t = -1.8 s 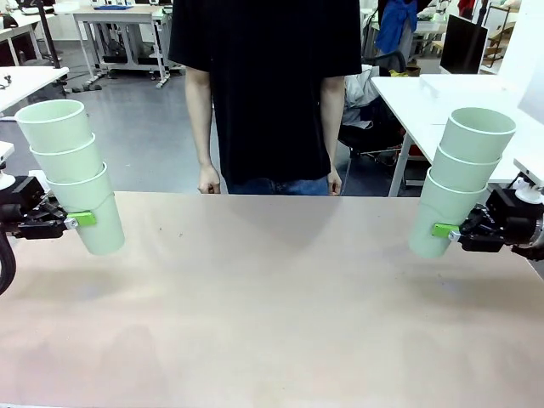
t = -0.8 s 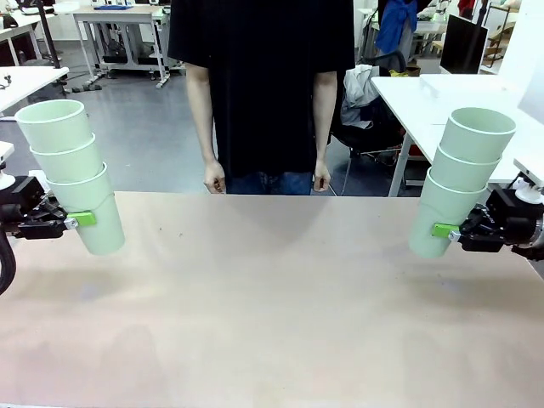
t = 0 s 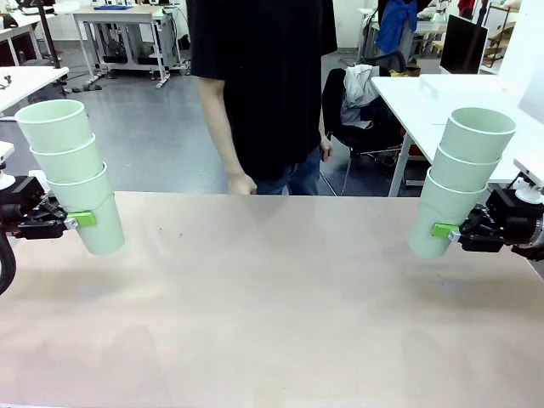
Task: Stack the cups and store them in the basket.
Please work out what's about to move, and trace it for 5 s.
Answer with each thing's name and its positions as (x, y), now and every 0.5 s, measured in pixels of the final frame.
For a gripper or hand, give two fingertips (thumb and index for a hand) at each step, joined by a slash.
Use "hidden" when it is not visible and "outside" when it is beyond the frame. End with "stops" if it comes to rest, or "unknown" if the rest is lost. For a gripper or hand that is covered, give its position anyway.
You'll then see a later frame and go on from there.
white plastic basket: (468, 99) (468, 99) (468, 99) (468, 99) (468, 99) (464, 97) (449, 83) (432, 75) (421, 71) (415, 75) (382, 93)
hand on the left: (253, 193)/(246, 197) (301, 191)/(294, 194) (365, 158)/(358, 163) (374, 157)/(368, 161) (414, 116)/(410, 122) (454, 74)/(451, 84) (460, 69)/(458, 84) (454, 66)/(450, 84) (435, 65)/(430, 82) (419, 68)/(413, 86) (364, 81)/(355, 97)
hand on the right: (324, 157)/(327, 160) outside outside outside outside (422, 96)/(417, 101) (409, 66)/(409, 67) (400, 49)/(404, 47) (398, 44)/(406, 42) (406, 47)/(415, 46) (396, 61)/(406, 63)

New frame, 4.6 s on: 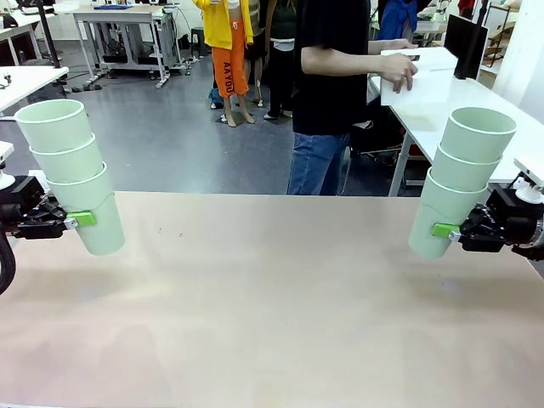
stack of pale green cups: (461, 180) (461, 180) (461, 180) (461, 180) (461, 180) (461, 180) (461, 180) (461, 180) (461, 180) (461, 180) (437, 160)
white plastic basket: (414, 76) (374, 98) (335, 120) (301, 142) (290, 166) (278, 190) (278, 202) (279, 203) (276, 204) (276, 207) (278, 209)
hand on the left: (416, 69)/(410, 88) (351, 84)/(342, 99) (286, 100)/(274, 110) (231, 116)/(216, 123) (211, 132)/(198, 142) (192, 149)/(180, 161) (186, 158)/(175, 170) (188, 159)/(177, 172) (188, 148)/(175, 163) (190, 142)/(176, 160) (192, 142)/(178, 161)
hand on the right: (408, 48)/(417, 47) (393, 64)/(403, 67) (377, 80)/(388, 88) (364, 97)/(376, 109) (359, 114)/(375, 132) (354, 131)/(374, 154) (354, 139)/(378, 163) (357, 140)/(379, 164) (360, 152)/(379, 175) (365, 166)/(380, 185) (368, 173)/(382, 190)

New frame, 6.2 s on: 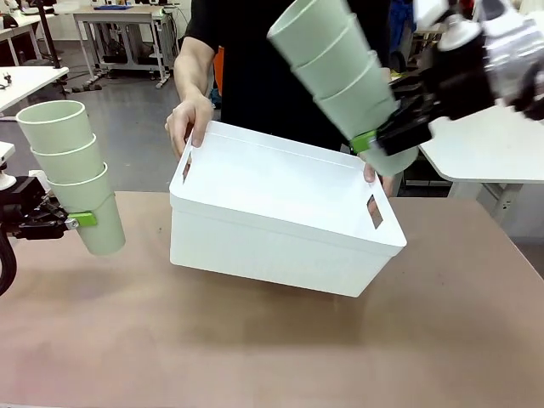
stack of pale green cups: (344, 80) (295, 136) (305, 188) (311, 216) (313, 222) (312, 226) (304, 228) (298, 228) (295, 222) (287, 225) (276, 232)
white plastic basket: (283, 210) (283, 211) (288, 212) (306, 212) (308, 213) (307, 214) (294, 212) (286, 213) (278, 210) stops
hand on the left: (196, 145)/(184, 161) (197, 146)/(184, 162) (201, 149)/(189, 163) (214, 152)/(204, 167) (217, 154)/(207, 170) (218, 154)/(208, 171) (208, 150)/(197, 166) (201, 153)/(190, 168) (190, 157)/(178, 170) (188, 163)/(175, 175) (190, 170)/(177, 182)
hand on the right: (370, 180)/(385, 196) (371, 179)/(387, 196) (375, 180)/(390, 197) (385, 177)/(403, 194) (388, 177)/(405, 194) (390, 178)/(404, 194) (386, 179)/(395, 194) (378, 178)/(387, 198) (374, 161)/(383, 183) (372, 150)/(381, 172) (372, 142)/(381, 165)
robot's right gripper: (360, 117)/(352, 144) (321, 160)/(309, 189) (330, 197)/(320, 227) (336, 225)/(330, 257) (352, 220)/(346, 256) (373, 198)/(368, 236) (394, 161)/(387, 199) (386, 124)/(373, 147) (408, 119)/(401, 134) (442, 134)/(443, 151) (484, 166)/(488, 188)

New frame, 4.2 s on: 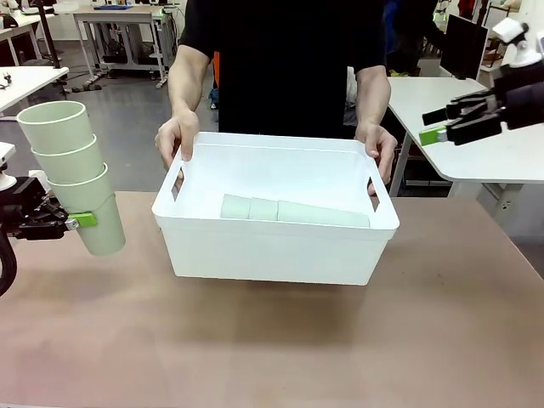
stack of pale green cups: (73, 174) (73, 174) (73, 174) (73, 174) (73, 174) (72, 173) (87, 117) (149, 86) (210, 101) (246, 137) (258, 162)
stack of pale green cups: (294, 220) (283, 228) (272, 235) (261, 242) (263, 242) (264, 241) (261, 239) (256, 238) stops
white plastic basket: (275, 208) (278, 208) (282, 207) (285, 207) (287, 207) (289, 206) (286, 204) stops
hand on the left: (186, 159)/(173, 171) (189, 166)/(176, 178) (191, 173)/(178, 185) (194, 180)/(181, 192) (195, 180)/(182, 192) (196, 178)/(184, 191) (193, 178)/(181, 191) (190, 174)/(178, 188) (191, 174)/(178, 188) (190, 173)/(177, 186) (191, 164)/(177, 183)
hand on the right: (372, 155)/(382, 177) (372, 147)/(381, 169) (372, 139)/(381, 162) (372, 132)/(380, 155) (374, 131)/(382, 154) (377, 131)/(384, 152) (373, 130)/(381, 151) (370, 130)/(377, 150) (370, 132)/(367, 159) stops
robot's left gripper: (96, 218)/(113, 193) (96, 218)/(113, 193) (96, 218)/(113, 193) (96, 218)/(113, 193) (96, 218)/(113, 193) (94, 215)/(111, 189) (77, 165)/(92, 139) (138, 144)/(144, 115) (191, 153)/(192, 121) (228, 178)/(225, 147) (242, 197)/(240, 168)
robot's right gripper: (421, 122)/(417, 137) (462, 152)/(465, 171) (492, 167)/(496, 190) stops

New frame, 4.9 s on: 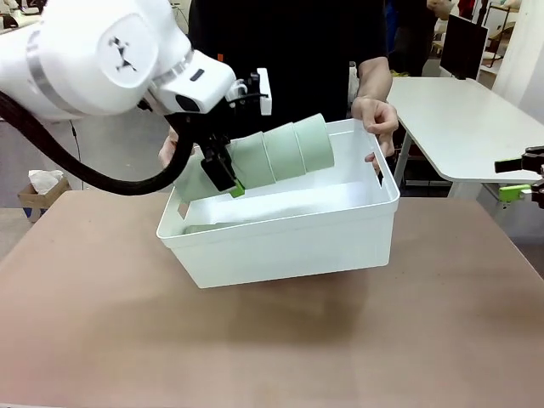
stack of pale green cups: (256, 159) (267, 172) (275, 184) (275, 191) (275, 198) (273, 204) (270, 207) (266, 206) (262, 203) (261, 200) (261, 196)
stack of pale green cups: (256, 237) (257, 237) (259, 237) (263, 238) (267, 239) (265, 238) (263, 237) (259, 234) (255, 231) (254, 228) (254, 222)
hand on the left: (190, 165)/(177, 183) (193, 159)/(180, 182) (196, 154)/(183, 182) (199, 157)/(186, 185) (201, 160)/(189, 187) (200, 159)/(188, 186) (199, 157)/(186, 184) (198, 152)/(184, 179) (196, 149)/(181, 174) (194, 145)/(180, 171) (195, 137)/(180, 163)
robot's left gripper: (239, 193)/(236, 164) (253, 210)/(251, 181) (262, 213)/(259, 187) (266, 219)/(262, 191) (268, 217)/(265, 187) (270, 193)/(267, 166) (207, 138)/(212, 117) (108, 127)/(123, 109) (79, 159)/(99, 138) (81, 165)/(101, 144) (81, 165)/(101, 143)

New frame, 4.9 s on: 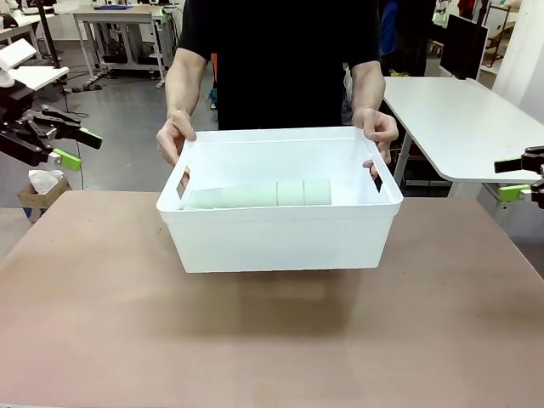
stack of pale green cups: (260, 198) (264, 190) (280, 177) (348, 149) (400, 116) (442, 91) (460, 82) (470, 85) (477, 99) (476, 109) (476, 111)
stack of pale green cups: (253, 224) (258, 212) (262, 202) hidden hidden hidden hidden hidden hidden hidden hidden
white plastic basket: (280, 200) (286, 188) (299, 174) (347, 147) (405, 116) (441, 87) (461, 76) (471, 79) (479, 94) (477, 104) (477, 106)
hand on the left: (194, 139)/(178, 166) (198, 128)/(184, 153) (210, 116)/(200, 140) (254, 100)/(264, 127) (341, 88)/(363, 110) (407, 70)/(426, 86) (445, 64)/(460, 78) (474, 64)/(485, 76) (482, 81)/(490, 94) (481, 91)/(489, 106) (480, 94)/(488, 111)
hand on the right: (369, 137)/(364, 165) (372, 130)/(367, 157) (377, 119)/(376, 142) (394, 95)/(411, 94) (412, 66)/(429, 63) (427, 44)/(441, 42) (431, 39)/(443, 36) (435, 46)/(445, 41) (441, 62)/(450, 56) (443, 73)/(451, 67) (444, 77)/(451, 72)

